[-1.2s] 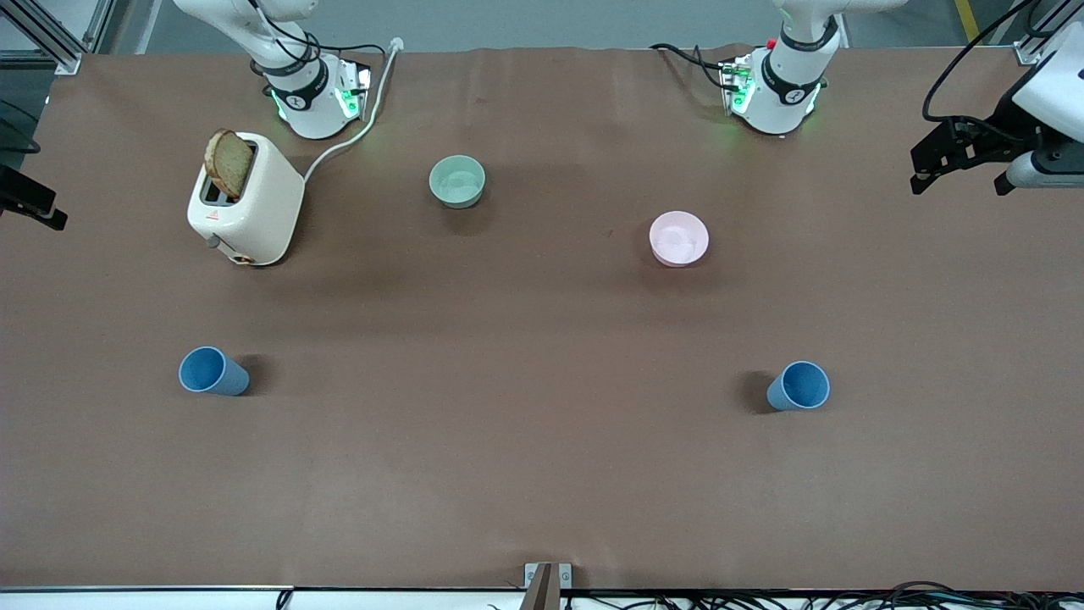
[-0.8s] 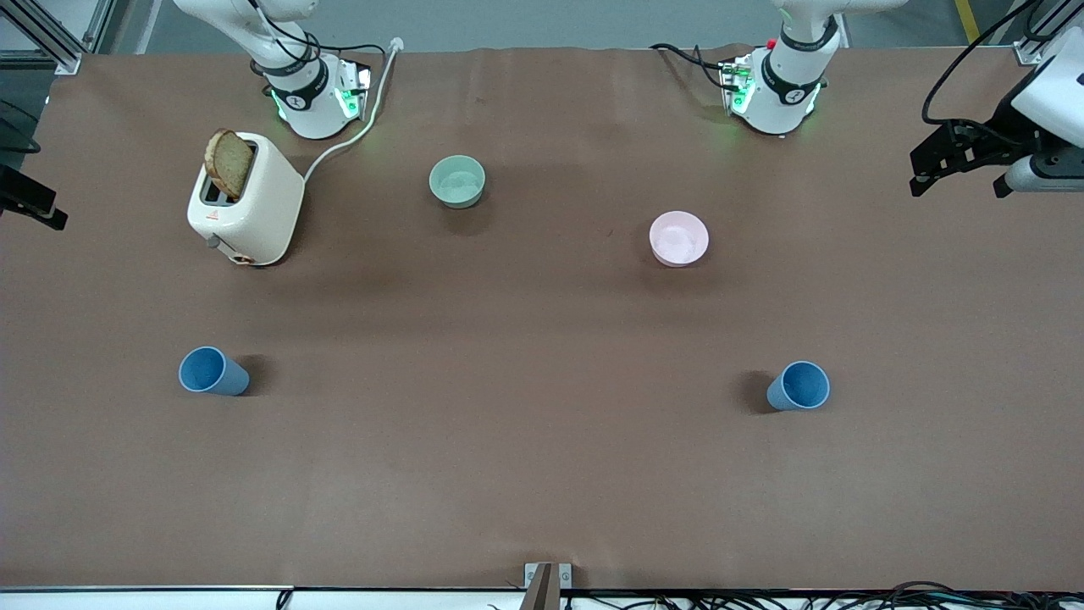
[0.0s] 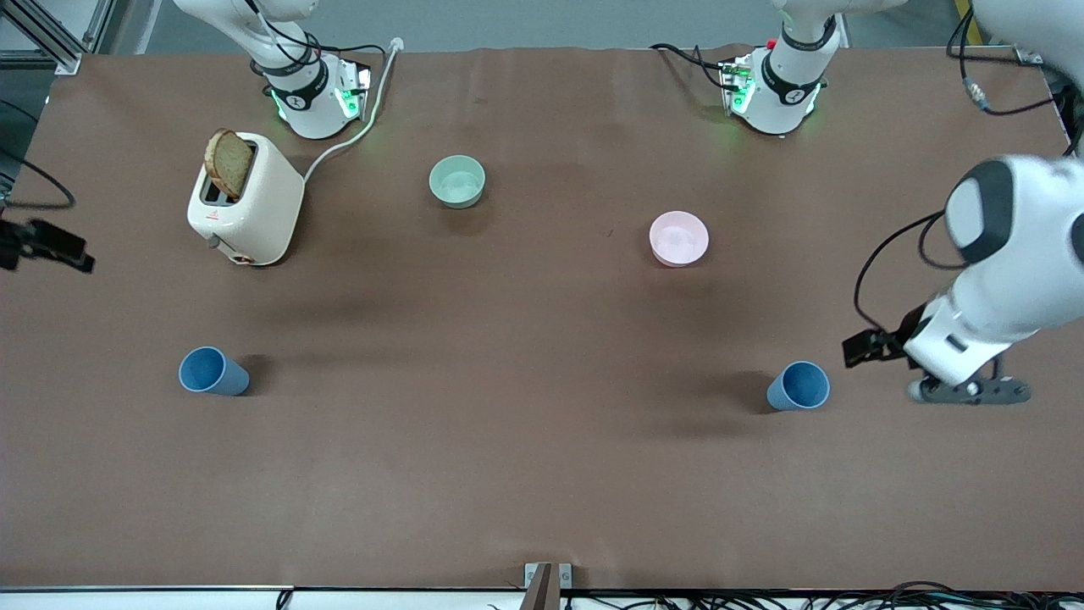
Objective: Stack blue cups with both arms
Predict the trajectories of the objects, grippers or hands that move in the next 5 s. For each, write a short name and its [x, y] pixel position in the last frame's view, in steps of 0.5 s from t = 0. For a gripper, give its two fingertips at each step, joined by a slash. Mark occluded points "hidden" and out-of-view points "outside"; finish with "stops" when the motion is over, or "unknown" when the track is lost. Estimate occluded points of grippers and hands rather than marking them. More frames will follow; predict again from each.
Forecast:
blue cup: [212, 371] [212, 371] [212, 371] [212, 371] [210, 374] [208, 376] [298, 360] [388, 343] [478, 327] [518, 306] [539, 301]
blue cup: [798, 386] [797, 388] [795, 390] [792, 391] [677, 351] [562, 312] [554, 313] [547, 315] stops
robot's left gripper: [850, 363]/[908, 363] [810, 391]/[858, 390] [810, 387]/[832, 387] [812, 392]/[814, 392] [689, 360]/[692, 360] [579, 309]/[581, 308] [562, 308]/[564, 308] [556, 329]/[580, 323] [725, 335]/[785, 317] [896, 280]/[971, 272] [968, 213]/[1049, 210]
robot's right gripper: [21, 265]/[90, 267] [109, 353]/[165, 350] [146, 377]/[197, 373] [173, 377]/[212, 374] [193, 377]/[195, 377] [185, 381]/[187, 381] [209, 395]/[212, 395] [337, 381]/[339, 382] [460, 323]/[463, 324] [515, 286]/[517, 287] [516, 299]/[518, 299]

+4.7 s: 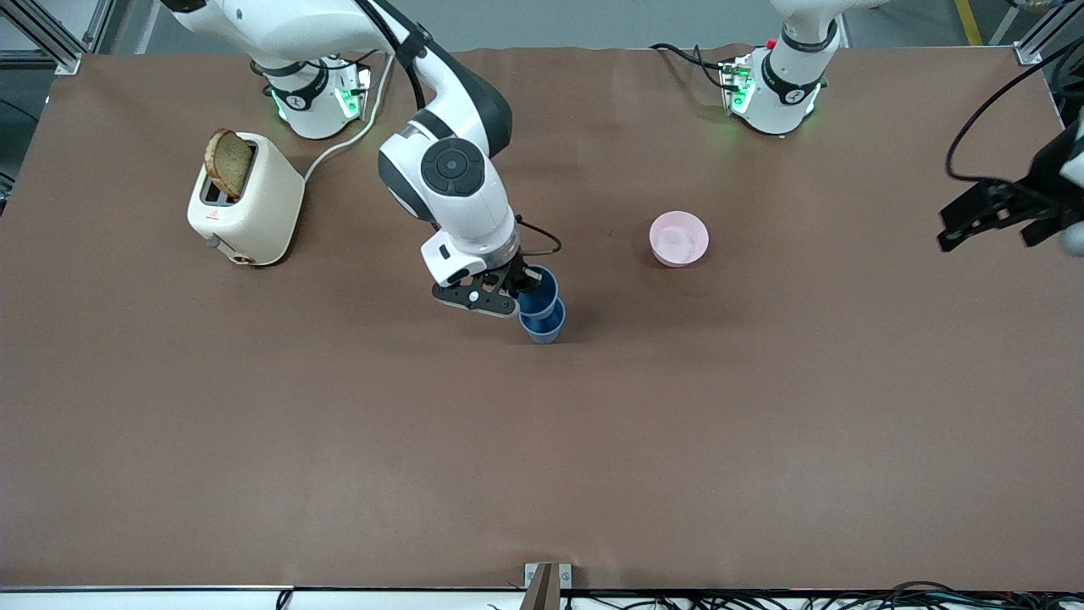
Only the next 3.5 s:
robot's left gripper: [946, 244]/[1023, 239] [952, 209]/[1032, 208] [921, 190]/[997, 191] stops
robot's right gripper: [513, 293]/[515, 293] [518, 301]/[520, 302] [518, 304]/[520, 305] [521, 308]/[524, 308] [514, 308]/[533, 312] [399, 328]/[451, 345] [167, 291]/[229, 309] [16, 240]/[90, 244]

